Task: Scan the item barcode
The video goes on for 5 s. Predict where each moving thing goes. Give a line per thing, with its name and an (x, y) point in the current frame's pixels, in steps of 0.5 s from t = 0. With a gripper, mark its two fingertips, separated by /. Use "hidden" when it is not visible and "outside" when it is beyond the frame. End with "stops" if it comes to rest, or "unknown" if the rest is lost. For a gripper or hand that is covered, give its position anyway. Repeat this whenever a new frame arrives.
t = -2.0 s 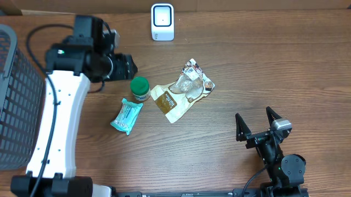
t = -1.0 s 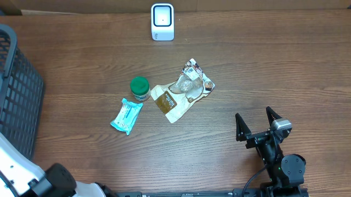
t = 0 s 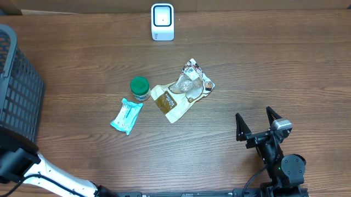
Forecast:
small teal tissue pack: hidden hidden hidden hidden hidden hidden hidden hidden (161, 69) (181, 89) (201, 108)
robot's left gripper: outside outside outside outside/(2, 121) outside outside (11, 48)/(11, 47) (116, 49)/(116, 49) (168, 83)/(169, 83) (196, 93)/(196, 93) (205, 105)/(209, 106)

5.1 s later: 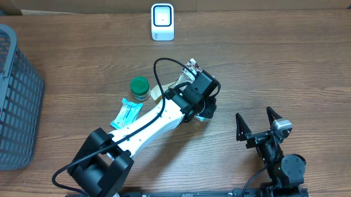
robot's left gripper: (200, 104)/(213, 107) (155, 63)/(179, 63) outside/(11, 38) outside outside outside outside outside outside outside (45, 57)/(45, 57)

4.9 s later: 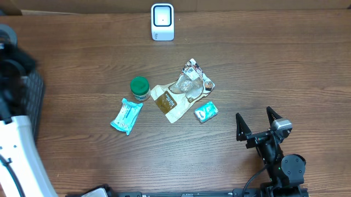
small orange tissue pack: hidden hidden (166, 105) (184, 120) (188, 123) stops
robot's left gripper: (21, 57)/(21, 57) (119, 78)/(119, 78) (172, 100)/(172, 100) (179, 109)/(194, 111) (156, 81)/(177, 84) (54, 60)/(79, 53) (40, 63)/(70, 51) stops

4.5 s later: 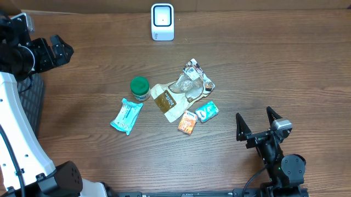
small teal tissue pack: (207, 112) (207, 112) (207, 112) (207, 112) (207, 112) (207, 112) (207, 112) (207, 112) (207, 112) (210, 109) (212, 106)
robot's right gripper: (237, 116)/(264, 109) (238, 116)/(266, 109) (228, 123)/(254, 110) (227, 111)/(253, 100) (212, 100)/(230, 98) (220, 102)/(232, 108) (214, 107)/(222, 111) (206, 110)/(214, 114) (205, 114)/(211, 117) (205, 114)/(212, 116) (210, 104)/(225, 101)

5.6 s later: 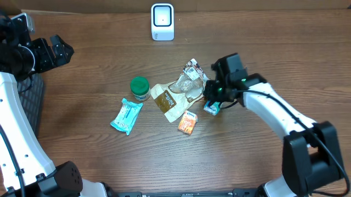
small teal tissue pack: (214, 105) hidden (219, 104) (219, 104) (219, 104) (218, 104) (214, 106) (199, 75) (200, 63) (198, 65) (190, 74)
robot's right gripper: (204, 96)/(204, 96) (205, 110)/(205, 110) (207, 99)/(214, 100) (226, 101)/(237, 105) (223, 105)/(232, 109) (221, 107)/(228, 110) (219, 110)/(219, 110) (202, 81)/(202, 81) (204, 72)/(204, 72) (202, 73)/(202, 73) (191, 85)/(191, 86)

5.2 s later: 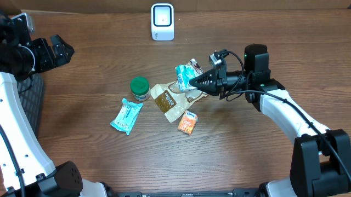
small teal tissue pack: (186, 78) (190, 81) (187, 16) hidden (162, 15) (193, 25) (223, 36) (251, 59) (260, 90) (259, 97) (261, 99)
robot's right gripper: (190, 85)/(190, 85) (193, 87)/(193, 87) (191, 24)/(191, 24) (170, 4)/(170, 4) (169, 18)/(169, 18) (171, 19)/(172, 19) (188, 21)/(188, 21) (268, 72)/(268, 72) (264, 97)/(264, 97) (261, 95)/(261, 95) (256, 95)/(268, 105)

